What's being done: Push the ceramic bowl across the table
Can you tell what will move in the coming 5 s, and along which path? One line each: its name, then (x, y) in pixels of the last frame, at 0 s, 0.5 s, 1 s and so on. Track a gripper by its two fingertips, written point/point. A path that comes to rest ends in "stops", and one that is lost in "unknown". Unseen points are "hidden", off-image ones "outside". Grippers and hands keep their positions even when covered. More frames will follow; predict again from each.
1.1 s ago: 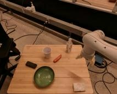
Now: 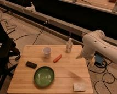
green ceramic bowl: (44, 77) (44, 77) (44, 77) (44, 77) (44, 77) (44, 77) (44, 77) (44, 77) (44, 77) (44, 77) (41, 77)
robot's right gripper: (92, 66)/(77, 60) (91, 66)/(78, 60) (87, 64)/(82, 62) (83, 63)/(82, 63) (73, 68)/(72, 67) (64, 73)/(63, 72) (64, 73)/(63, 73) (65, 75)/(64, 75) (63, 77)/(62, 76) (60, 76)/(59, 76) (55, 76)/(54, 75)

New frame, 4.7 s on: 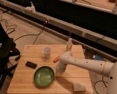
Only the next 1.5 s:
green ceramic bowl: (44, 77) (39, 77) (33, 79) (29, 80)
robot's right gripper: (58, 76)/(57, 76) (53, 76)/(52, 76) (46, 77)/(45, 76) (40, 78)/(39, 78)

